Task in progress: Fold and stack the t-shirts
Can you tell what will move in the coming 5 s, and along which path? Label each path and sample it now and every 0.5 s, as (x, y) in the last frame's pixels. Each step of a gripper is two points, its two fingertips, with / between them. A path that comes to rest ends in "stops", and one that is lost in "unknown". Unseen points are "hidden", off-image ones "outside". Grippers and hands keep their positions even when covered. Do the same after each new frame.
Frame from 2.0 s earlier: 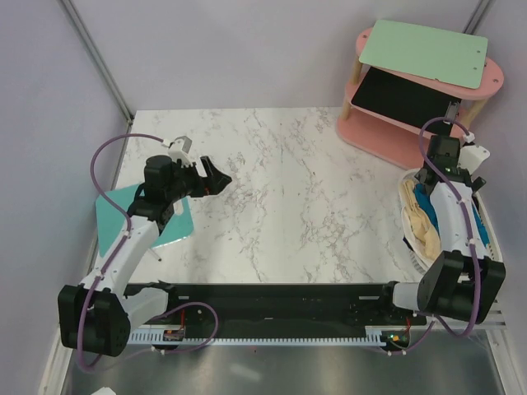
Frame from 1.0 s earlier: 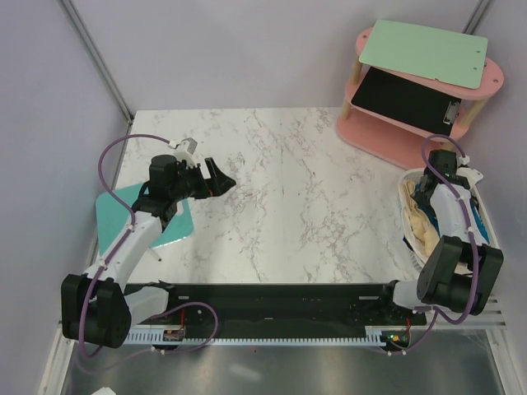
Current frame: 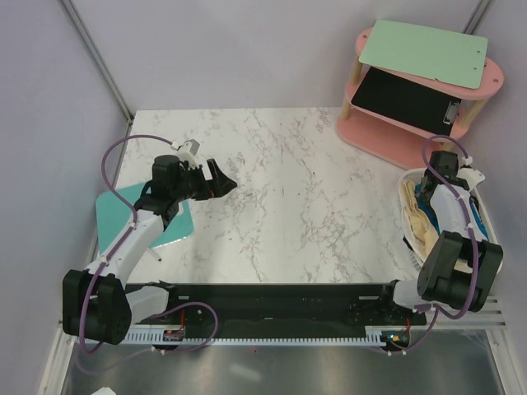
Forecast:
blue t-shirt: (450, 214) (447, 196) (384, 139) (285, 218) (285, 223) (286, 226) (286, 226) (283, 213) (267, 178) (307, 170) (281, 208)
robot's left gripper: (216, 186)/(235, 184) (214, 187)/(235, 184) (208, 177)/(229, 175) (207, 183)/(229, 180) (247, 202)/(267, 203) (249, 204)/(270, 205) (254, 203)/(264, 204) (250, 169)/(250, 169) (288, 114)/(288, 114) (329, 95)/(329, 95) (209, 178)/(209, 178)
robot's right gripper: (429, 206)/(443, 219) (449, 192)/(449, 192) (370, 123)/(370, 123) (262, 220)/(281, 214) (276, 183)/(301, 181) (300, 186)/(326, 187) (301, 189)/(326, 190) (320, 188)/(346, 192) (361, 174)/(387, 185) (367, 172)/(393, 184) (356, 183)/(380, 194)

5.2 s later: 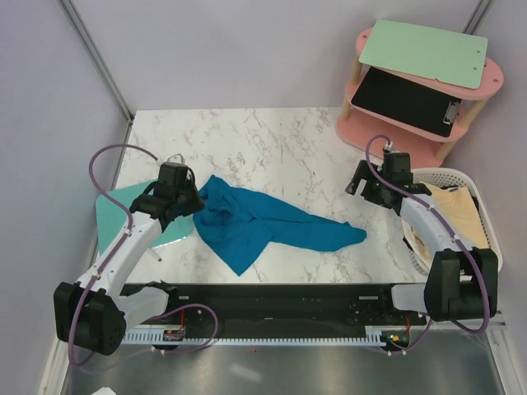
blue t-shirt: (262, 224) (257, 226) (257, 226) (256, 226) (252, 218) (246, 210) (246, 210) (246, 209) (244, 206) (239, 197) (240, 196)
robot's left gripper: (200, 203)/(204, 202) (210, 192)/(231, 185) (215, 208)/(232, 203) (226, 211)/(226, 211) (215, 180)/(220, 178) (212, 191)/(225, 188) (218, 191)/(218, 191) (208, 167)/(208, 167) (205, 165)/(205, 165) (191, 154)/(191, 154) (186, 162)/(186, 162)
robot's right gripper: (346, 189)/(370, 198) (323, 201)/(347, 206) (321, 202)/(345, 208) (321, 203)/(345, 208) (324, 204)/(347, 209) (324, 204)/(348, 209) (325, 205)/(348, 210) (317, 214)/(337, 218) (296, 220)/(296, 220) (311, 180)/(311, 180) (329, 174)/(329, 174)

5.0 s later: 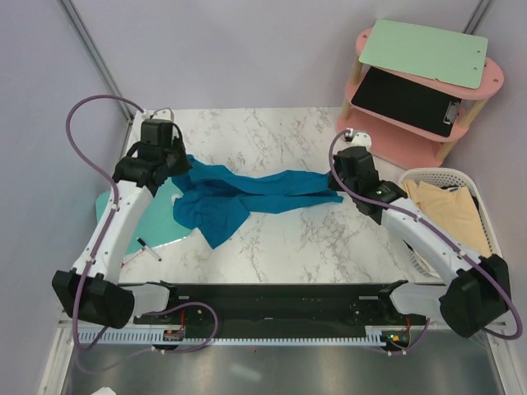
blue t-shirt: (240, 196) (246, 196) (229, 202) (230, 232) (260, 226) (261, 206) (262, 214) stops
robot's left gripper: (186, 162)/(186, 162) (156, 150)/(156, 150) (73, 178)/(73, 178) (116, 140)/(116, 140) (203, 121)/(203, 121) (204, 111)/(204, 111) (197, 158)/(197, 158) (196, 175)/(196, 175) (197, 213)/(197, 213) (177, 222)/(205, 216) (201, 186)/(201, 186)
robot's right gripper: (329, 174)/(329, 174) (346, 160)/(346, 160) (387, 155)/(387, 155) (392, 159)/(392, 159) (347, 168)/(347, 168) (350, 139)/(350, 139) (347, 157)/(347, 157) (345, 166)/(345, 166) (342, 178)/(342, 178) (336, 177)/(352, 181) (341, 167)/(341, 167)

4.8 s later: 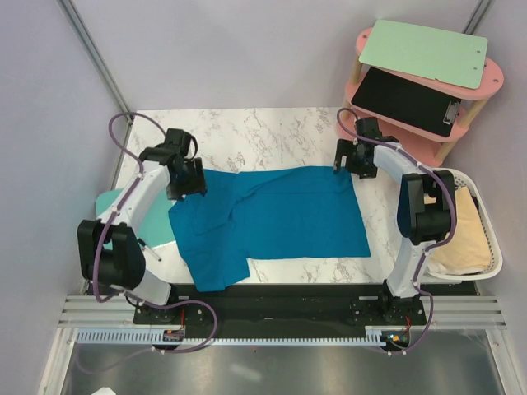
blue t-shirt: (262, 218) (262, 217) (263, 206) (263, 197) (263, 197) (263, 197) (262, 197) (262, 197) (261, 196) (260, 196) (263, 190)
robot's left gripper: (184, 199)/(203, 195) (207, 188)/(207, 188) (211, 184)/(211, 184) (217, 163)/(217, 163) (191, 185)/(214, 178) (196, 243)/(219, 233) (196, 243)/(218, 231) (196, 252)/(219, 242) (196, 259)/(216, 250) (208, 255)/(208, 255) (210, 220)/(210, 220)
robot's right gripper: (335, 172)/(359, 177) (320, 176)/(320, 176) (321, 174)/(321, 174) (320, 161)/(320, 161) (339, 177)/(351, 178) (347, 230)/(364, 232) (348, 232)/(358, 234) (350, 222)/(350, 222) (343, 213)/(343, 213) (340, 216)/(340, 216) (346, 214)/(346, 214)

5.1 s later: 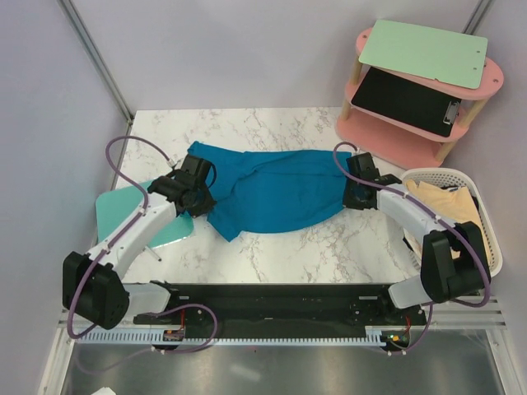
blue t-shirt: (263, 189) (267, 176) stops
robot's left gripper: (209, 209)/(209, 209) (200, 176)/(200, 176) (199, 169)/(199, 169) (201, 156)/(201, 156) (195, 163)/(217, 153) (218, 179)/(231, 172) (223, 181)/(232, 176) (227, 177)/(227, 177) (224, 148)/(241, 139) (224, 164)/(232, 161) (225, 189)/(225, 189)
robot's right gripper: (348, 205)/(348, 205) (351, 190)/(351, 190) (343, 174)/(343, 174) (330, 171)/(354, 178) (332, 173)/(356, 179) (332, 173)/(356, 179) (332, 173)/(356, 180) (331, 173)/(355, 180) (331, 172)/(354, 179) (316, 167)/(339, 168) (310, 162)/(310, 162)

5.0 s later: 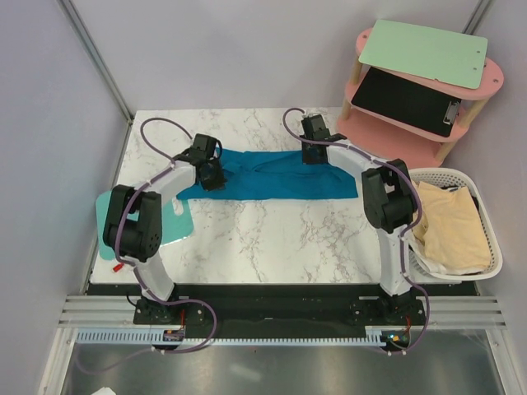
blue t-shirt: (266, 174) (269, 177) (286, 188) (276, 196) (276, 197) (276, 197) (273, 199) stops
robot's left gripper: (224, 187)/(224, 187) (226, 194)/(226, 194) (228, 180)/(228, 180) (238, 160)/(238, 160) (257, 195)/(257, 195) (276, 240)/(276, 240) (264, 246)/(264, 246) (251, 245)/(251, 245) (260, 251)/(260, 251) (282, 260)/(282, 260) (282, 269)/(282, 269)
robot's right gripper: (309, 160)/(309, 160) (314, 163)/(314, 163) (325, 191)/(325, 191) (298, 225)/(298, 225) (278, 184)/(278, 184) (280, 168)/(280, 168) (288, 170)/(288, 170) (290, 172)/(290, 172) (290, 166)/(290, 166) (289, 167)/(289, 167) (284, 164)/(284, 164)

